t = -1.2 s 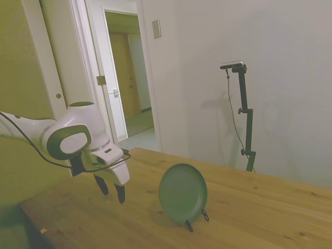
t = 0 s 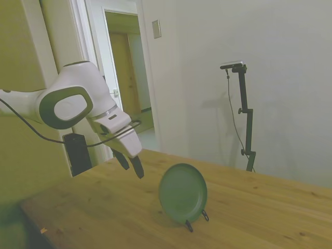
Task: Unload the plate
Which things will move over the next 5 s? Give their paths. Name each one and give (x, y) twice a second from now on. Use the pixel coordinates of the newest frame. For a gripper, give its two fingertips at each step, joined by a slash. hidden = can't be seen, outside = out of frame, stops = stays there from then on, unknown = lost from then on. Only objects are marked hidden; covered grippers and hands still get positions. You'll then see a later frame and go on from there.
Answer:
green plate: (183, 193) (183, 193) (183, 193) (183, 193) (183, 193) (183, 193) (182, 193) (181, 189) (179, 183) (169, 169) (157, 154)
gripper: (141, 176)/(128, 168) (163, 181)/(143, 170) (174, 181)/(153, 170) (179, 175)/(160, 165) (181, 179)/(163, 168) (177, 178)/(162, 169) (172, 176)/(164, 171) (169, 173)/(166, 172) (165, 166)/(165, 166) (153, 157)/(153, 157) (140, 137)/(140, 137)

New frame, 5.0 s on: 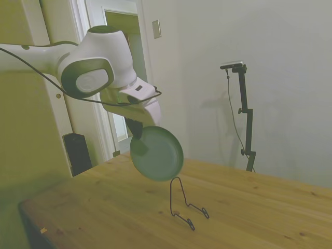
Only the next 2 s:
green plate: (157, 154) (169, 143) (186, 156) (190, 168) (191, 173)
gripper: (140, 137)/(140, 137) (156, 126)/(156, 126) (177, 141)/(177, 141) (178, 154)/(178, 154) (176, 166)/(176, 166)

